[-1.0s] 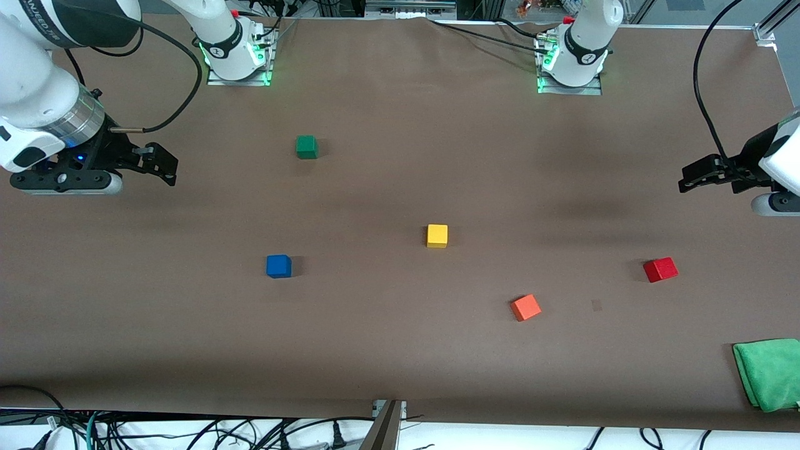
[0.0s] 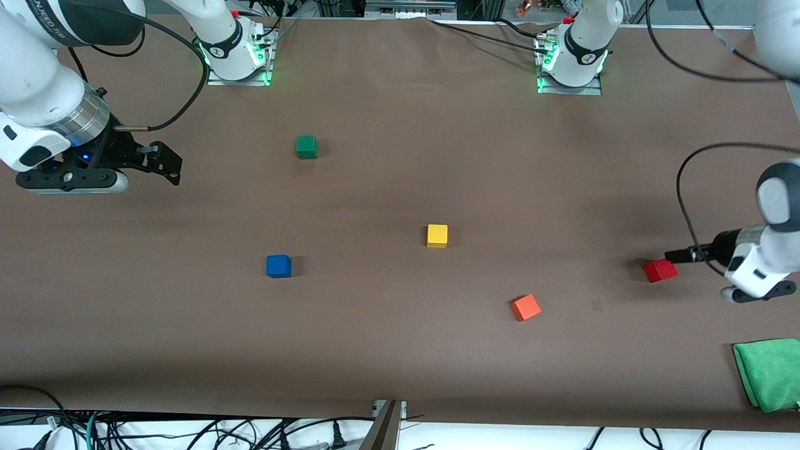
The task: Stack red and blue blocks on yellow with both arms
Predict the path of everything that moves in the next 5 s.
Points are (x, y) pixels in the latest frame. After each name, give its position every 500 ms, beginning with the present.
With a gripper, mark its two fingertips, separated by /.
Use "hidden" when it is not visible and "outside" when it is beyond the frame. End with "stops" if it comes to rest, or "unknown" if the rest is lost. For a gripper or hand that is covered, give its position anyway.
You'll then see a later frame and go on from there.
red block: (660, 269) (658, 269) (656, 270) (641, 266) (544, 247) hidden hidden hidden hidden (438, 229) (438, 229)
blue block: (279, 266) (279, 266) (279, 266) (279, 266) (279, 266) (279, 266) (280, 258) (282, 247) (312, 237) (348, 226) (415, 205)
robot's left gripper: (668, 258)/(703, 251) (654, 274)/(685, 267) (652, 273)/(674, 267) (640, 267)/(658, 264) (538, 248)/(558, 248) (462, 226)/(483, 229) (435, 226)/(455, 229) (426, 225)/(446, 227) (426, 226)/(449, 228) (478, 244)/(519, 240) (591, 221)/(641, 219)
robot's right gripper: (125, 182)/(175, 182) (139, 194)/(187, 193) (162, 204)/(208, 202) (210, 233)/(250, 230) (244, 271)/(279, 269) (258, 278)/(288, 277) (264, 275)/(283, 274) (268, 262)/(290, 262) (298, 252)/(321, 253) (316, 244)/(338, 247) (402, 215)/(422, 221)

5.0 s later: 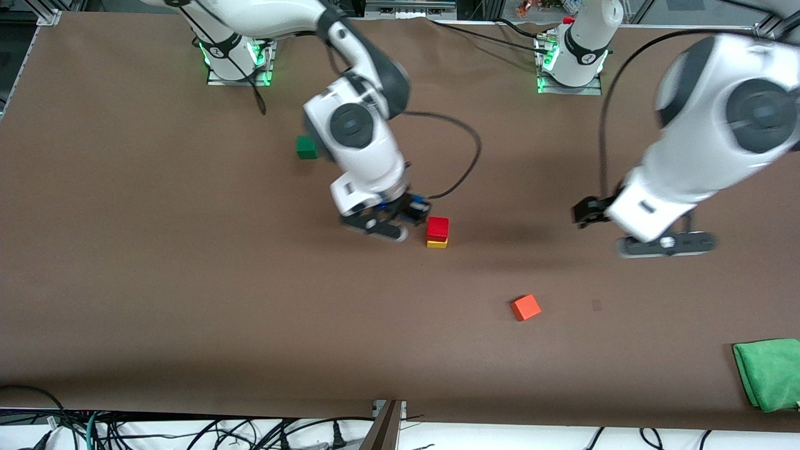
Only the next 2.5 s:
blue block: (415, 205) hidden hidden hidden (439, 220) (440, 220)
robot's left gripper: (582, 223)/(631, 221) (659, 203)/(708, 203) (664, 186)/(713, 184) (661, 180)/(708, 177) (671, 183)/(720, 180) (666, 184)/(714, 181)
robot's right gripper: (394, 218)/(415, 224) (427, 208)/(447, 214) (423, 218)/(443, 224) (425, 230)/(447, 235) (410, 228)/(444, 239) (294, 228)/(335, 239)

